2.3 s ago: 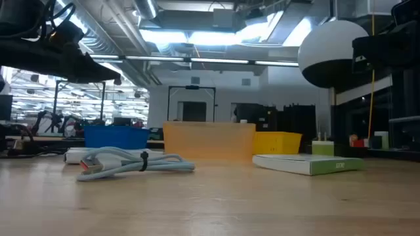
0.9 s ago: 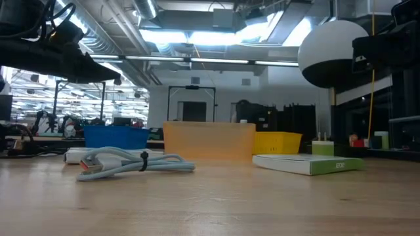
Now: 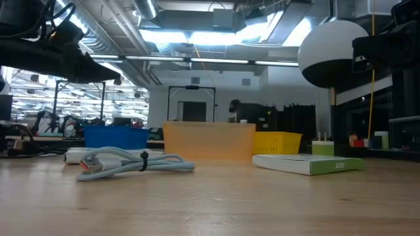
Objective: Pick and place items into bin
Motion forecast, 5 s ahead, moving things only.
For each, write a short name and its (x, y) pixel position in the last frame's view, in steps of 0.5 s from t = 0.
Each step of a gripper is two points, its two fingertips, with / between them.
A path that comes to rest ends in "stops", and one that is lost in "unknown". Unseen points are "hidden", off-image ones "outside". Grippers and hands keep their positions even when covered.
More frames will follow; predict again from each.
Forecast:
robot's left gripper: (119, 76)/(119, 76) (119, 77)/(119, 76) (119, 77)/(119, 76) (119, 76)/(119, 76) (119, 76)/(119, 76) (119, 76)/(119, 76) (119, 73)/(119, 73) (118, 81)/(118, 81) (122, 87)/(122, 87) (129, 75)/(129, 75) (125, 86)/(125, 86)
robot's right gripper: (355, 44)/(355, 44) (355, 44)/(355, 44) (355, 44)/(355, 44) (355, 44)/(355, 44) (355, 44)/(355, 44) (355, 44)/(355, 44) (356, 50)/(356, 50) (355, 58)/(355, 58) (350, 57)/(350, 57) (333, 40)/(333, 40) (314, 62)/(314, 62)

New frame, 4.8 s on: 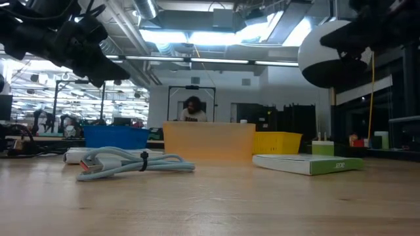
robot's right gripper: (320, 45)/(320, 45) (308, 64)/(308, 64) (299, 59)/(299, 59) (289, 52)/(289, 52) (302, 67)/(302, 67) (318, 91)/(323, 93) (311, 107)/(328, 108) (315, 127)/(337, 123) (314, 140)/(337, 135) (323, 153)/(344, 149) (316, 154)/(336, 150)

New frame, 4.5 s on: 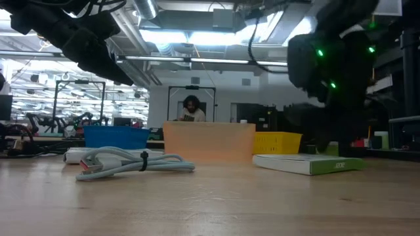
green and white plug adapter: (327, 149) (325, 148) (322, 148) (316, 147) (323, 149) (327, 151) stops
robot's right gripper: (323, 153)/(344, 149) (316, 154)/(336, 150) (311, 155)/(329, 151) (316, 154)/(324, 152) (320, 153)/(322, 153) (317, 128)/(319, 128) (316, 119)/(326, 117) (314, 122)/(324, 118) (318, 126)/(326, 123) (319, 128)/(325, 125) (323, 141)/(327, 136)

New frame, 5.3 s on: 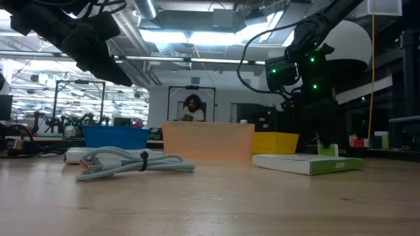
green and white plug adapter: (327, 151) (327, 151) (324, 148) (310, 130) (272, 93) (273, 82) (271, 70) (271, 61) (267, 67) (259, 79) (223, 101)
robot's left gripper: (131, 85)/(129, 82) (131, 85)/(129, 83) (131, 85)/(129, 83) (131, 85)/(129, 83) (131, 85)/(129, 82) (131, 85)/(129, 82) (132, 83)/(131, 80) (146, 61)/(145, 58) (148, 56)/(147, 53) stops
robot's right gripper: (326, 147)/(328, 142) (326, 152)/(327, 148) (326, 151)/(327, 149) (308, 125)/(310, 125) (270, 90)/(272, 92) (275, 85)/(278, 88) (268, 65)/(271, 68) (273, 59)/(275, 63) (271, 60)/(273, 64) (256, 77)/(259, 80) (217, 101)/(221, 103)

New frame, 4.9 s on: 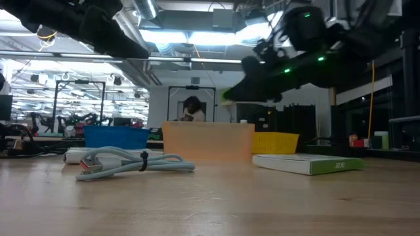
green and white plug adapter: (227, 98) (207, 114) (210, 116) (210, 119) hidden hidden hidden hidden hidden hidden hidden
robot's left gripper: (148, 56)/(147, 54) (148, 57)/(147, 54) (146, 62)/(145, 59) (144, 65)/(143, 62) (144, 66)/(142, 63) (144, 63)/(142, 59) (150, 45)/(146, 39) (151, 43)/(147, 38) (153, 52)/(146, 45) (174, 54)/(166, 45) (208, 74)/(204, 64)
robot's right gripper: (224, 97)/(228, 99) (206, 113)/(211, 114) (208, 113)/(214, 115) (208, 114)/(215, 115) (204, 99)/(215, 102) (219, 61)/(227, 65) (243, 59)/(250, 62) (279, 70)/(285, 74) (305, 85)/(306, 88) (342, 95)/(342, 95) (351, 131)/(351, 131)

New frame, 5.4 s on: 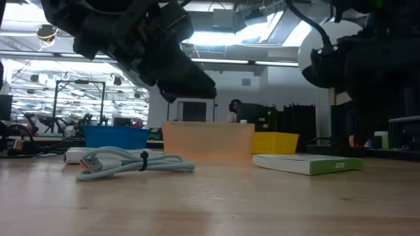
flat green and white Acer box: (308, 164) (306, 163) (303, 164) (303, 164) (302, 163) (301, 161) stops
robot's left gripper: (215, 94)/(213, 85) (217, 91)/(216, 82) (217, 91)/(216, 82) (218, 90)/(217, 81) (218, 90)/(216, 81) (218, 91)/(217, 82) (214, 116)/(219, 101) (235, 148)/(247, 132) (239, 151)/(252, 134) (248, 156)/(263, 141) (252, 154)/(266, 136)
robot's right gripper: (359, 147)/(359, 147) (352, 159)/(352, 159) (350, 157)/(350, 157) (341, 143)/(341, 143) (347, 161)/(347, 161) (344, 165)/(344, 165) (343, 165)/(343, 165) (342, 165)/(342, 165) stops

